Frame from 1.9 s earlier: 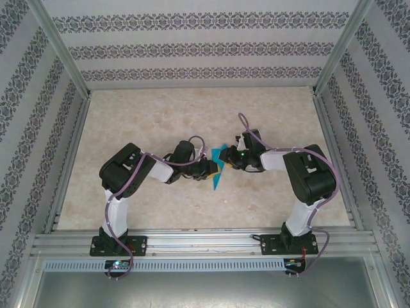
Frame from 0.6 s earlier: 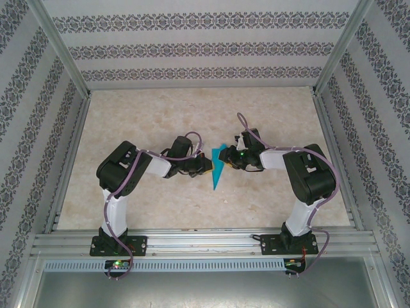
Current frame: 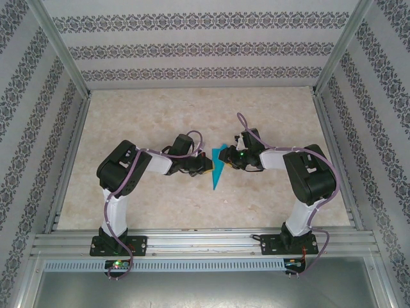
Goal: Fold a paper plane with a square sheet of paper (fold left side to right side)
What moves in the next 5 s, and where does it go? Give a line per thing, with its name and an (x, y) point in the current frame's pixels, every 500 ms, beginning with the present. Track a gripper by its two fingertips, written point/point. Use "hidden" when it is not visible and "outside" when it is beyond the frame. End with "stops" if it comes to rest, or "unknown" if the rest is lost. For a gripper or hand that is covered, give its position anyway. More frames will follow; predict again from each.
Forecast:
robot's left gripper: (214, 168)/(214, 168) (214, 169)/(214, 168) (214, 169)/(214, 169) (214, 169)/(214, 169) (214, 169)/(214, 169) (214, 169)/(215, 169) (214, 169)/(215, 168) (210, 159)/(211, 159) (219, 176)/(219, 176) (217, 175)/(218, 175) (216, 178)/(216, 177)

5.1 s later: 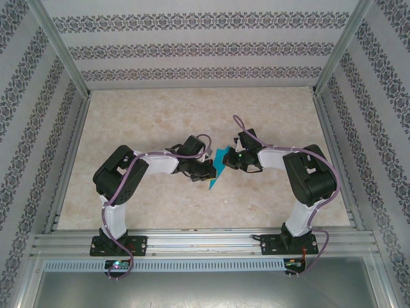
robot's right gripper: (224, 163)/(224, 163) (225, 163)/(225, 163) (226, 157)/(226, 157) (219, 166)/(219, 166) (219, 168)/(220, 168) (221, 167)/(221, 167) (224, 164)/(224, 165) (227, 162)/(227, 162) (230, 159)/(230, 159) (237, 152)/(238, 152) (238, 150)/(238, 150)

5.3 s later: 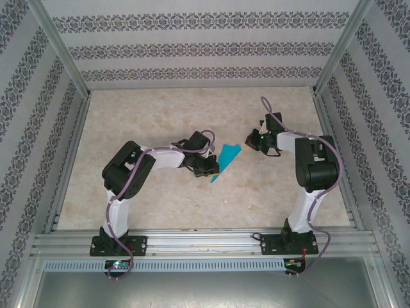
blue folded paper: (226, 158) (226, 158) (226, 158) (225, 158) (225, 158) (224, 158) (222, 158) (220, 158) (218, 159) stops
robot's right gripper: (246, 143)/(246, 143) (244, 143)/(244, 143) (234, 155)/(234, 155) (224, 159)/(224, 159) (221, 164)/(221, 164) (221, 165)/(221, 165) (219, 165)/(219, 165) (218, 165)/(218, 165) stops

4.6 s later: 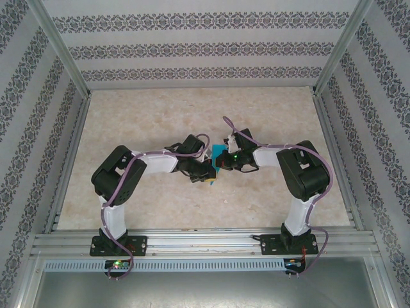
robot's left gripper: (216, 179)/(216, 179) (216, 180)/(216, 180) (216, 180)/(216, 180) (215, 182)/(215, 182) (214, 182)/(215, 182) (214, 183)/(214, 183) (212, 187)/(212, 187) (211, 185)/(212, 185) stops

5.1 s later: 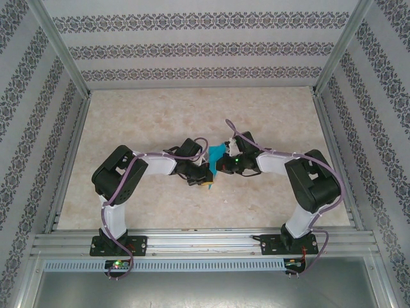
robot's left gripper: (212, 183)/(213, 183) (212, 183)/(212, 183) (211, 183)/(211, 182) (211, 183)/(211, 182) (211, 183)/(211, 182) (211, 182)/(211, 182) (211, 182)/(211, 182) (211, 182)/(211, 182) (215, 175)/(216, 175) (211, 183)/(211, 183) (206, 190)/(206, 190)
robot's right gripper: (216, 169)/(216, 169) (214, 166)/(214, 166) (216, 165)/(217, 165) (222, 158)/(222, 158) (226, 151)/(227, 151) (228, 148)/(228, 148) (231, 142)/(231, 142) (216, 158)/(217, 158) stops

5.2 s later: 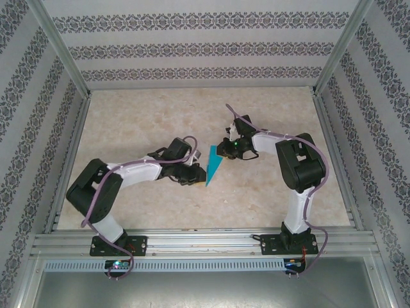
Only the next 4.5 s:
blue folded paper: (215, 160) (216, 160) (216, 160) (216, 160) (216, 160) (216, 160) (217, 160) (217, 158) (217, 150) (203, 154)
robot's left gripper: (204, 182)/(206, 181) (170, 154)/(181, 153) (140, 149)/(160, 146) (132, 156)/(154, 152) (132, 160)/(153, 156) (132, 161)/(153, 156) (132, 161)/(153, 157) (132, 157)/(154, 153) (134, 151)/(154, 145) (137, 151)/(156, 144)
robot's right gripper: (217, 154)/(219, 155) (218, 143)/(230, 145) (216, 150)/(238, 154) (205, 146)/(227, 149) (206, 154)/(222, 156) (211, 156)/(220, 158) (212, 157)/(218, 159) (219, 156)/(219, 156) (224, 146)/(224, 146) (211, 152)/(211, 152)

